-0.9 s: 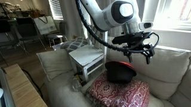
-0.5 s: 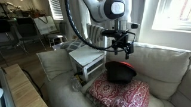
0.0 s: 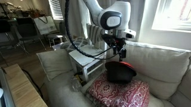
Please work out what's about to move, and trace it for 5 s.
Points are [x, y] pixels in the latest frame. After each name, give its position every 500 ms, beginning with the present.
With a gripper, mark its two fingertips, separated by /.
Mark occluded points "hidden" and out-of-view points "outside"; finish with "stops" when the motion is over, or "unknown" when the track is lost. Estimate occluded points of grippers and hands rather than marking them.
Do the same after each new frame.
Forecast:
black and red hat: [120, 72] [120, 72] [121, 73] [121, 73] [121, 70] [121, 70] [122, 74] [124, 74] [126, 72] [125, 74] [125, 74]
gripper: [121, 61]/[115, 55] [119, 66]/[117, 58] [118, 68]/[117, 63] [120, 69]/[120, 68] [120, 65]/[120, 64] [120, 64]/[120, 63] [119, 72]/[120, 71] [121, 70]/[121, 69] [123, 71]/[124, 70] [123, 82]/[124, 77] [127, 81]/[130, 69]

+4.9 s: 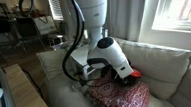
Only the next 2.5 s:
gripper: [127, 81]/[130, 70] [130, 77]/[131, 66] [127, 63]/[126, 53] [125, 49]/[122, 41] [122, 36]/[116, 31] [120, 33]/[115, 28]

